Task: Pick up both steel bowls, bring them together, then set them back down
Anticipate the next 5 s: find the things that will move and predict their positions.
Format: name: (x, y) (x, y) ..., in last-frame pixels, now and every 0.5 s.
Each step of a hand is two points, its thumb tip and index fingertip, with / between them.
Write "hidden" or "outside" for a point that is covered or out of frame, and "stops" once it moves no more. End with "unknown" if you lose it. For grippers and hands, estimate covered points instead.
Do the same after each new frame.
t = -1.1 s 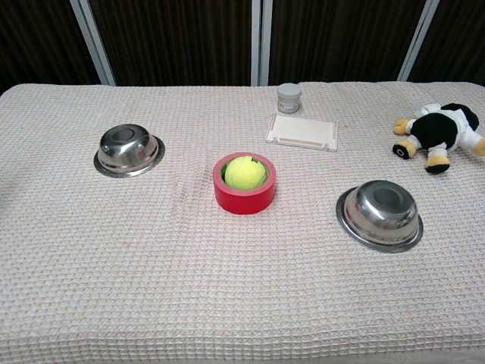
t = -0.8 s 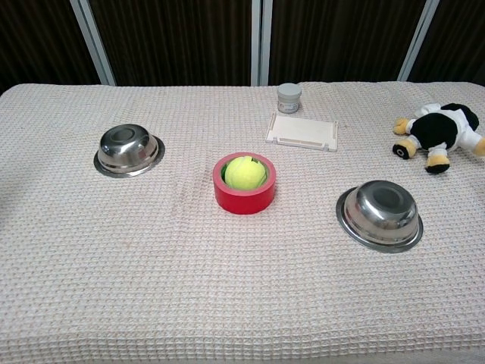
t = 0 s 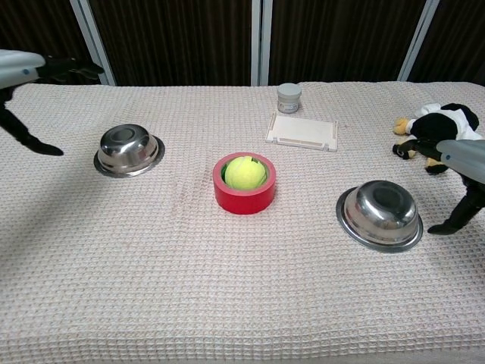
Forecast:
steel bowl: (129, 151) (129, 151) (129, 151) (128, 152) (127, 152) (129, 147) (128, 122) (116, 47) (144, 25) (209, 14) (199, 4)
steel bowl: (380, 216) (380, 216) (380, 216) (379, 216) (377, 214) (373, 207) (371, 181) (379, 92) (363, 20) (274, 8) (252, 2)
left hand: (62, 153)/(103, 71) (107, 166)/(151, 104) (112, 173)/(152, 121) (117, 175)/(157, 127) (122, 173)/(159, 129) (124, 169)/(157, 129) (125, 146)/(150, 99) (123, 71)/(124, 9) (163, 16)/(141, 0) (225, 0)/(203, 0) (209, 0)/(190, 0)
right hand: (429, 231)/(397, 150) (409, 233)/(381, 156) (398, 236)/(370, 162) (393, 239)/(364, 167) (387, 238)/(359, 167) (381, 230)/(357, 166) (378, 201)/(363, 144) (381, 112)/(384, 56) (360, 22)/(383, 0) (280, 0)/(287, 0) (262, 0)/(266, 0)

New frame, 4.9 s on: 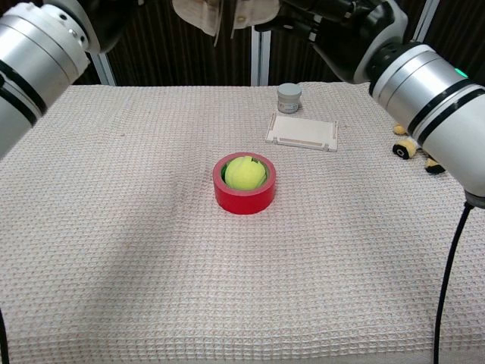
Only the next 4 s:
steel bowl: (199, 5) (199, 2) (123, 35) (103, 88) (122, 130) (115, 145) (117, 150) stops
steel bowl: (255, 2) (239, 2) (319, 35) (378, 139) (408, 215) (418, 218) (412, 227) stops
left hand: (208, 0)/(189, 0) (212, 0)/(193, 0) (131, 53)/(128, 3) (106, 115)/(121, 52) (122, 155)/(147, 106) (113, 169)/(145, 112) (100, 142)/(130, 72) outside outside
right hand: (265, 0)/(269, 0) (249, 0)/(254, 0) (323, 57)/(331, 2) (384, 169)/(379, 93) (416, 243)/(399, 169) (427, 247)/(405, 157) (440, 228)/(421, 133) outside outside

